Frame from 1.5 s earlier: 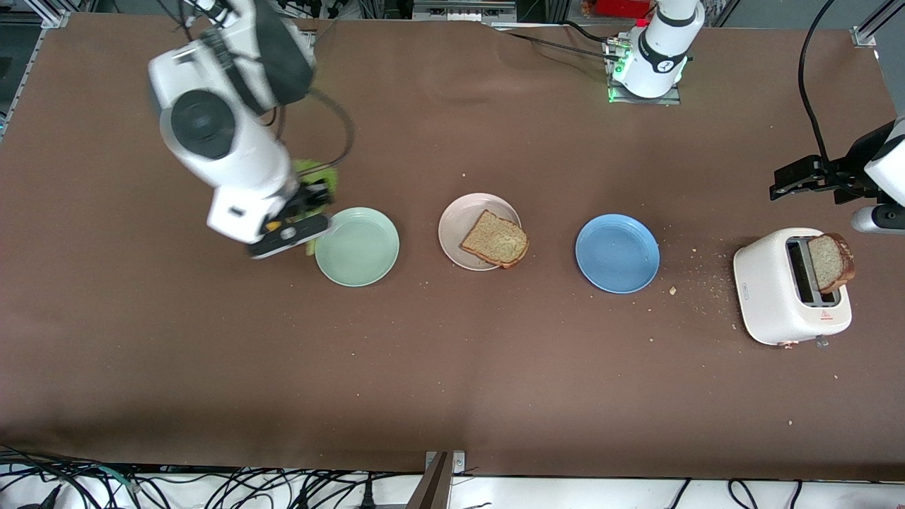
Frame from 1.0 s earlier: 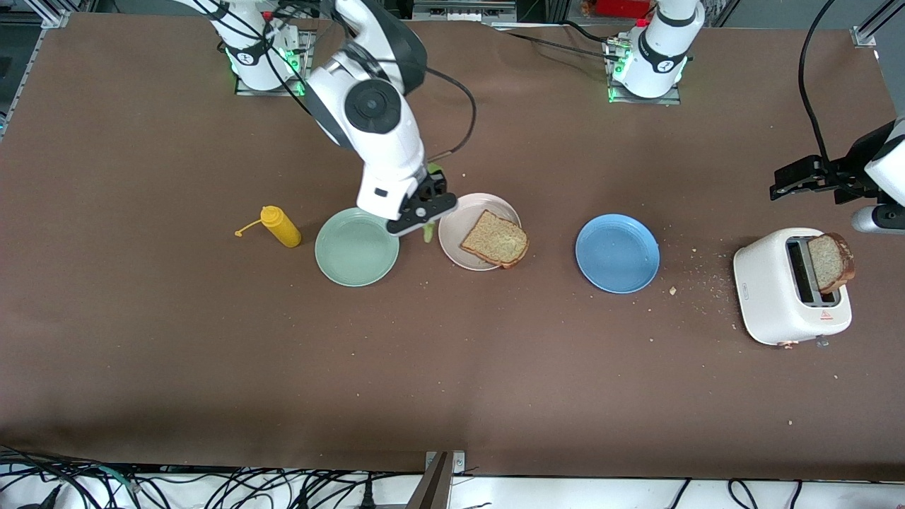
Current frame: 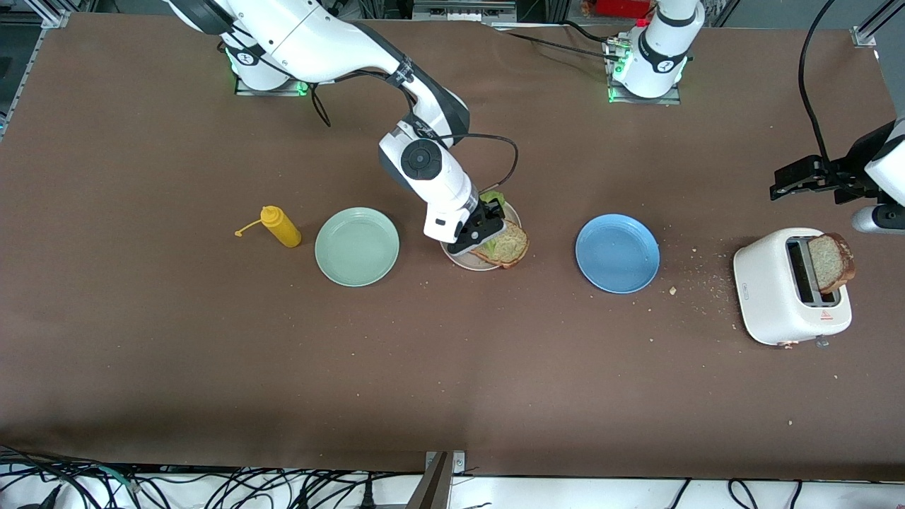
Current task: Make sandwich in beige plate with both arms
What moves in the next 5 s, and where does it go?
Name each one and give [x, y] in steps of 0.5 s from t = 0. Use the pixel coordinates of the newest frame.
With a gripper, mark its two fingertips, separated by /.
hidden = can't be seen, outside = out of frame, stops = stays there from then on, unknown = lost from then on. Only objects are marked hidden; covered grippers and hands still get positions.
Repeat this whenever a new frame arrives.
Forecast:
robot's left gripper: [774, 193]/[834, 197] [774, 193]/[834, 197] [774, 193]/[834, 197] [774, 193]/[834, 197] [774, 193]/[834, 197] [775, 194]/[835, 197] [762, 195]/[821, 199] [755, 196]/[813, 201] [798, 213]/[858, 212] [832, 265]/[885, 265] [831, 276]/[882, 277]
robot's right gripper: [482, 232]/[485, 231] [469, 240]/[490, 228] [462, 250]/[494, 230] [415, 243]/[452, 222] [332, 249]/[372, 233] [230, 247]/[276, 235] [158, 231]/[211, 223] [96, 203]/[153, 200] [82, 185]/[140, 184] [88, 188]/[144, 188] [96, 192]/[152, 191]

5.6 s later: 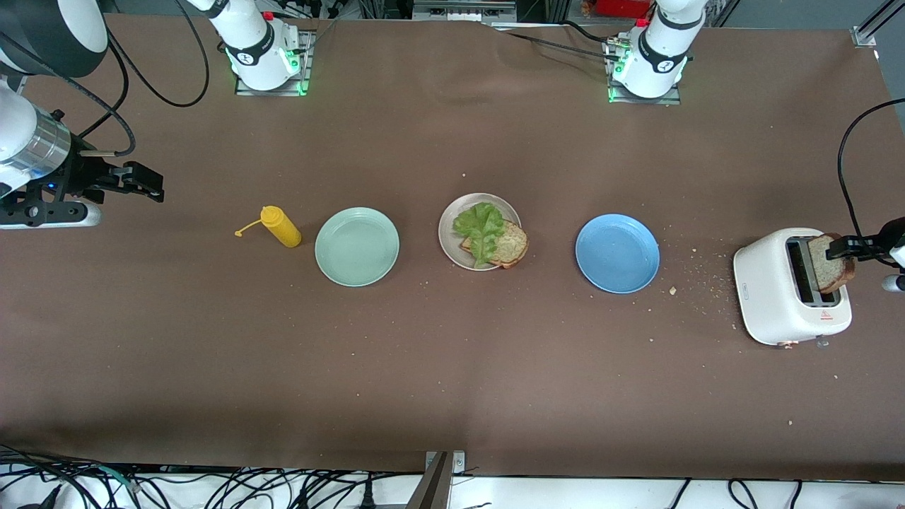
slice of toast: [830, 263] [840, 263] [857, 246] [777, 240] [647, 221] [574, 217] [523, 219] [484, 224] [486, 228] [487, 235] [489, 236]
robot's left gripper: [829, 255]/[860, 256] [855, 253]/[860, 253] [881, 230]/[886, 231] [793, 224]/[797, 225] [662, 210]/[665, 211] [587, 207]/[589, 207] [529, 225]/[531, 225] [506, 221]/[507, 222] [509, 225]/[509, 227] [509, 231]/[513, 241] [520, 234]/[537, 250]

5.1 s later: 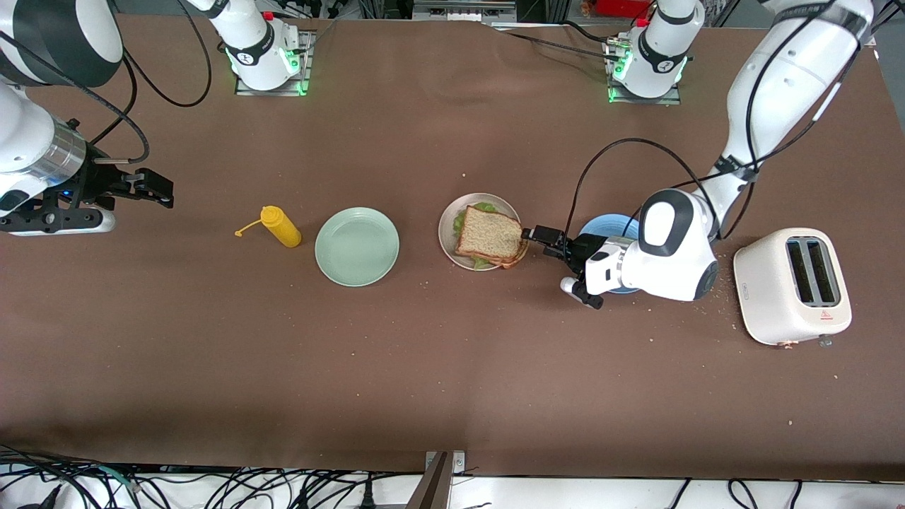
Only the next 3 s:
robot's left gripper: [523, 233]/[543, 249] [574, 237]/[609, 252] [678, 224]/[729, 235] [717, 197]/[777, 204] [712, 178]/[769, 178] [714, 174]/[770, 172] [720, 171]/[777, 168]

